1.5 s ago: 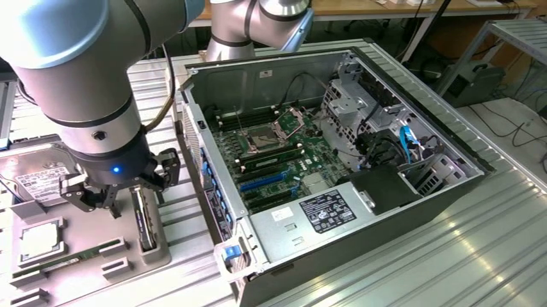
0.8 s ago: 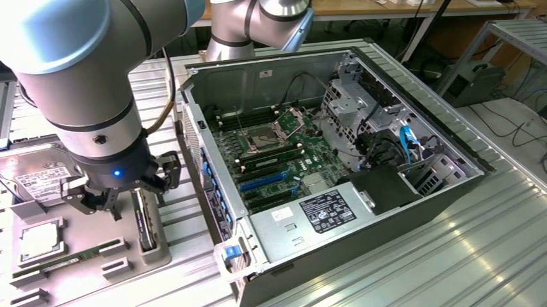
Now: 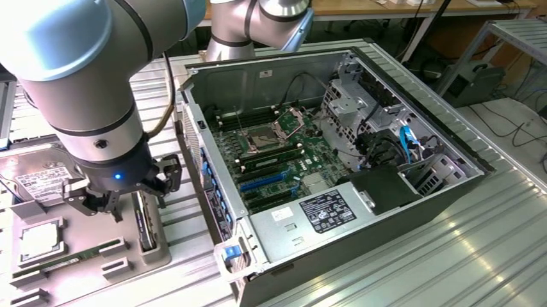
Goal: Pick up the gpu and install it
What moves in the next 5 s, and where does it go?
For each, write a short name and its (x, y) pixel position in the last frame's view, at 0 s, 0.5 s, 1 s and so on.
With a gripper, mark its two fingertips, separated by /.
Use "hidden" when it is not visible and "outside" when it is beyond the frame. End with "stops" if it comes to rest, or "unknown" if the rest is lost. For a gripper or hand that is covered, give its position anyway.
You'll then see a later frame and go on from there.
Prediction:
gripper: (161, 204)/(122, 216) (162, 205)/(123, 217) (162, 206)/(124, 216) (163, 207)/(125, 217) (162, 205)/(125, 215) (163, 206)/(125, 216) (163, 208)/(126, 218) (163, 208)/(126, 218) (163, 208)/(126, 218) (159, 210)/(131, 217) (155, 211)/(136, 216)

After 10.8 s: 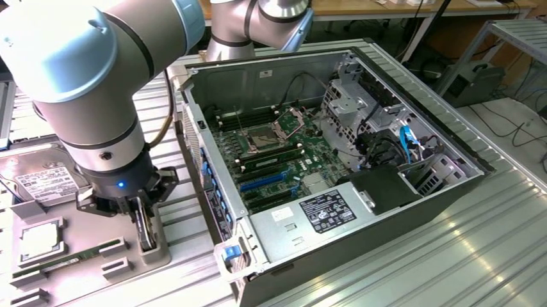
black graphics card: (143, 213) (142, 211) (138, 206) (132, 194) (126, 181) (121, 169) (117, 161) (115, 154) (112, 147) (109, 138) (104, 127)
gripper: (149, 213)/(138, 217) (149, 211)/(137, 215) (148, 209)/(136, 213) (142, 193)/(129, 197) (137, 179)/(122, 183) (130, 161)/(114, 165) (129, 158)/(113, 161) (126, 151)/(110, 155) (123, 143)/(106, 147) (120, 135)/(102, 139) (116, 124)/(97, 128)

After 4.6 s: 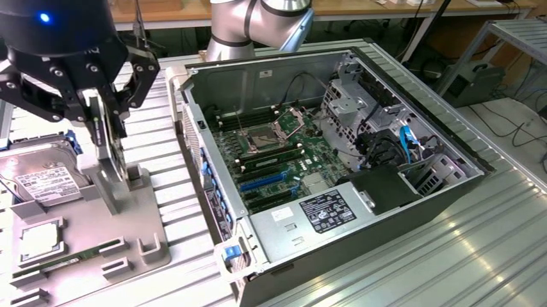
black graphics card: (108, 136) (103, 125) (100, 117) (101, 112) (102, 107) (103, 102) (111, 100) (120, 98) (129, 96) (138, 94) (147, 92)
gripper: (120, 133)/(101, 137) (115, 121)/(96, 125) (110, 107)/(90, 111) (108, 101)/(87, 105) (112, 101)/(91, 104) (118, 100)/(98, 103) (126, 99)/(106, 102) (136, 97)/(117, 100) (143, 96)/(124, 99) (150, 95)/(131, 98) (157, 94)/(138, 97)

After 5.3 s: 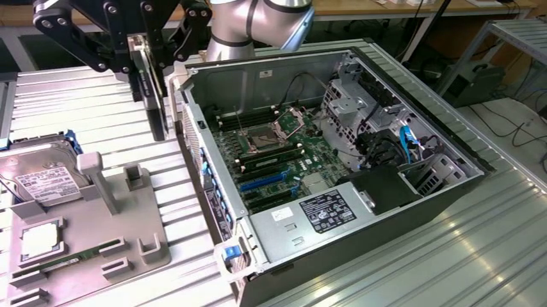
black graphics card: (152, 91) (158, 90) (165, 89) (173, 87) (180, 86) (190, 84) (199, 83) (208, 82) (214, 81) (221, 80) (231, 79)
gripper: (161, 93)/(143, 96) (167, 92)/(149, 95) (173, 91)/(156, 94) (180, 90)/(162, 93) (186, 89)/(169, 92) (195, 88)/(178, 91) (202, 87)/(185, 90) (211, 86)/(195, 88) (218, 85)/(202, 87) (224, 84)/(208, 86) (231, 83)/(216, 85)

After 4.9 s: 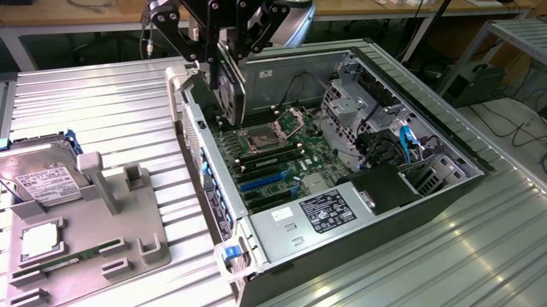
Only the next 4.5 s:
black graphics card: (230, 79) (236, 79) (242, 78) (249, 78) (255, 77) (261, 76) (268, 75) (274, 75) (280, 74) (286, 73)
gripper: (230, 83)/(215, 85) (236, 82)/(221, 84) (242, 81)/(228, 84) (248, 80)/(234, 83) (255, 79)/(241, 81) (262, 78)/(248, 80) (267, 77)/(254, 79) (272, 76)/(259, 79) (277, 76)/(263, 78) (282, 75)/(269, 77)

